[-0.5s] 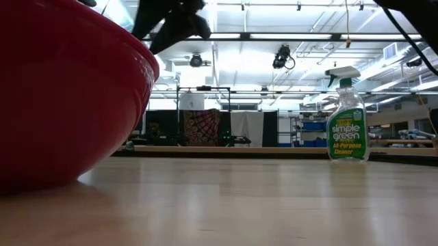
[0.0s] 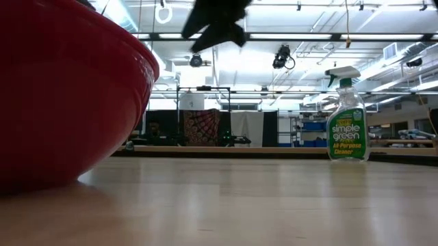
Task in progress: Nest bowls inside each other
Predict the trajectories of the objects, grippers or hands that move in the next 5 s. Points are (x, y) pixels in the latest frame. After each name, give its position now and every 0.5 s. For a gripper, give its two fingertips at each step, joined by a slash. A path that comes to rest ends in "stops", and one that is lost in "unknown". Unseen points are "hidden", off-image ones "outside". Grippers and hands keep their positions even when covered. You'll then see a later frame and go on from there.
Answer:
robot's left gripper: (97, 35)/(95, 20) (93, 45)/(92, 32) (94, 65)/(94, 53) (105, 76)/(105, 61) (114, 82)/(115, 70) (117, 86)/(119, 75) (119, 92)/(121, 82) (120, 102)/(123, 93) stops
robot's right gripper: (182, 40)/(190, 52) (240, 45)/(246, 59) (275, 66)/(279, 80) (290, 74)/(293, 89) (302, 85)/(304, 99) (307, 80)/(307, 91) (313, 113)/(317, 123) (313, 78)/(312, 89) (326, 67)/(319, 75) stops

